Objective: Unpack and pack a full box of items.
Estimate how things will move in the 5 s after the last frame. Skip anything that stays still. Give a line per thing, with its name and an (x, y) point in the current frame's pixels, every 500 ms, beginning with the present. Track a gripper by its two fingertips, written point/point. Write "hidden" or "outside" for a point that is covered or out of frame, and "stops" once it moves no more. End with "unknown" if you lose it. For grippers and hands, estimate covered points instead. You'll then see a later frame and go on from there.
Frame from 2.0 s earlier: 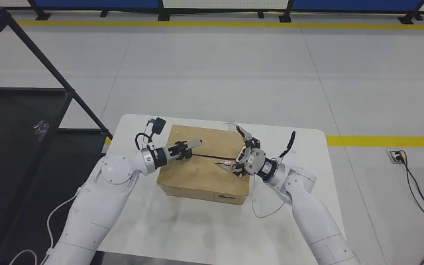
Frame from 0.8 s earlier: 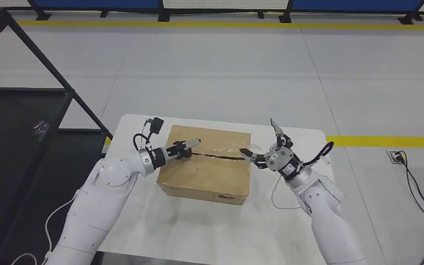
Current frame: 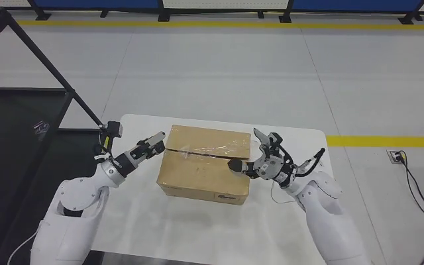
robot's left gripper: (160, 142)/(163, 133) (166, 144)/(166, 135) (163, 142)/(165, 132) (184, 148)/(191, 133) (187, 150)/(201, 138) (170, 148)/(183, 136) (183, 146)/(197, 136) (162, 141)/(166, 129) (161, 156)/(172, 144) (170, 154)/(181, 144) (171, 156)/(182, 147)
robot's right gripper: (257, 127)/(228, 165) (272, 124)/(239, 155) (273, 136)/(243, 157) (254, 138)/(236, 156) (257, 139)/(239, 157) (255, 136)/(237, 155) (254, 136)/(237, 155) (254, 134)/(237, 153) (257, 135)/(239, 154) (260, 137)/(241, 156) (261, 138)/(242, 156)

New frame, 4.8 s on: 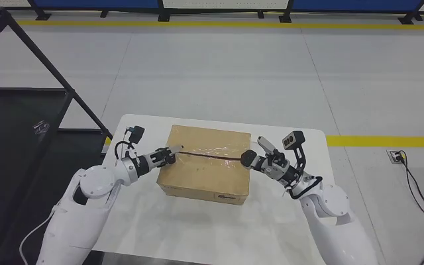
robot's left gripper: (171, 155)/(182, 146) (176, 155)/(180, 151) (175, 152)/(175, 152) (172, 152)/(173, 152) (174, 149)/(174, 149) (175, 149)/(175, 149) (175, 148)/(175, 148) (177, 149)/(177, 149) (177, 148)/(177, 148) (175, 147)/(175, 147) (177, 143)/(177, 143)
robot's right gripper: (262, 138)/(242, 156) (261, 138)/(242, 156) (268, 133)/(247, 152) (274, 129)/(254, 147) (271, 132)/(259, 144) (252, 139)/(266, 144) (252, 138)/(271, 140) (244, 148)/(266, 138) (248, 142)/(257, 138) (253, 139)/(254, 139) (256, 138)/(256, 138)

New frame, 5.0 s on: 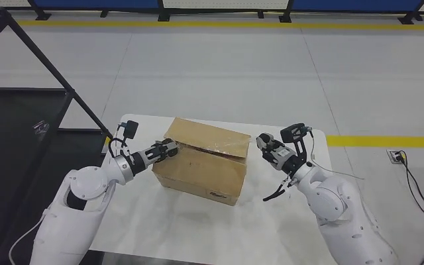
brown cardboard box: (203, 162) (210, 154) (211, 156) (212, 157) (213, 157) (212, 159) (210, 164) (206, 169) (203, 173) stops
clear tape strip: (216, 147) (215, 144) (214, 146) (213, 149) (213, 153) (212, 157) (211, 160) (209, 161) (206, 159) (202, 158) (202, 161)
robot's left gripper: (177, 143)/(177, 143) (176, 138)/(176, 138) (176, 144)/(177, 143) (176, 149)/(177, 149) (173, 156)/(174, 156) (172, 161)/(173, 161) (169, 162)/(169, 162) (169, 168)/(169, 168) (166, 164)/(166, 164) (156, 156)/(156, 156) (156, 154)/(156, 154)
robot's right gripper: (256, 138)/(256, 138) (255, 135)/(255, 135) (256, 135)/(256, 135) (255, 135)/(255, 134) (257, 135)/(258, 134) (258, 134)/(258, 133) (259, 133)/(259, 133) (259, 133)/(259, 133) (258, 132)/(259, 132) (255, 154)/(255, 154) (251, 163)/(251, 163)

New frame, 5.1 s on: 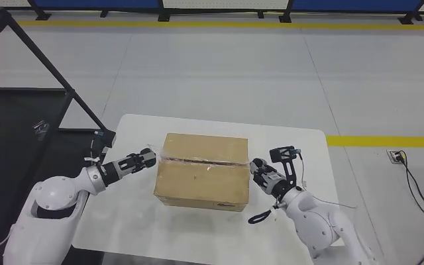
robot's left gripper: (156, 154)/(156, 154) (158, 156)/(158, 156) (158, 158)/(158, 157) (156, 161)/(159, 157) (153, 161)/(157, 156) (150, 162)/(154, 157) (142, 151)/(146, 146) (167, 152)/(171, 148) (175, 156)/(179, 150) stops
robot's right gripper: (249, 163)/(250, 163) (245, 162)/(246, 162) (247, 162)/(248, 162) (248, 162)/(249, 162) (249, 161)/(249, 161) (249, 161)/(249, 161) (248, 161)/(248, 161) (248, 161)/(248, 161) (247, 161)/(247, 161) (243, 161)/(250, 160) (244, 155)/(269, 154)

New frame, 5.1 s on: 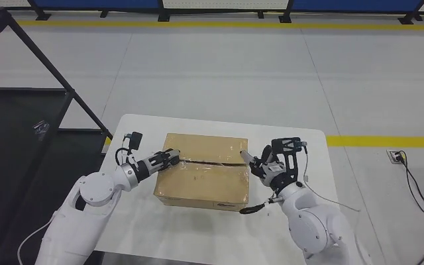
robot's left gripper: (177, 154)/(180, 150) (177, 155)/(180, 151) (178, 155)/(181, 151) (178, 154)/(181, 150) (178, 155)/(181, 151) (176, 154)/(179, 151) (156, 143)/(158, 138) (131, 147)/(133, 133) (136, 153)/(130, 138) (161, 159)/(159, 140) (158, 160)/(155, 140)
robot's right gripper: (239, 153)/(266, 150) (191, 179)/(207, 169) (193, 159)/(193, 159) (208, 160)/(208, 160) (227, 163)/(228, 163) (242, 161)/(243, 161) (238, 150)/(238, 150) (223, 157)/(223, 157) (186, 158)/(186, 158) (180, 158)/(181, 158) (191, 160)/(191, 160)

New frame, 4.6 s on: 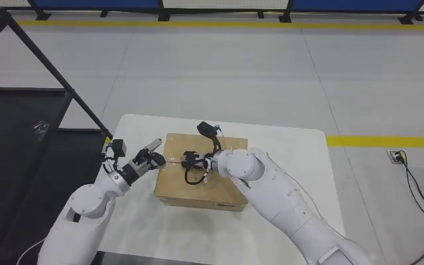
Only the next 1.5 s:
robot's right gripper: (181, 158)/(181, 158) (195, 160)/(195, 160) (227, 158)/(227, 158) (250, 162)/(250, 162)

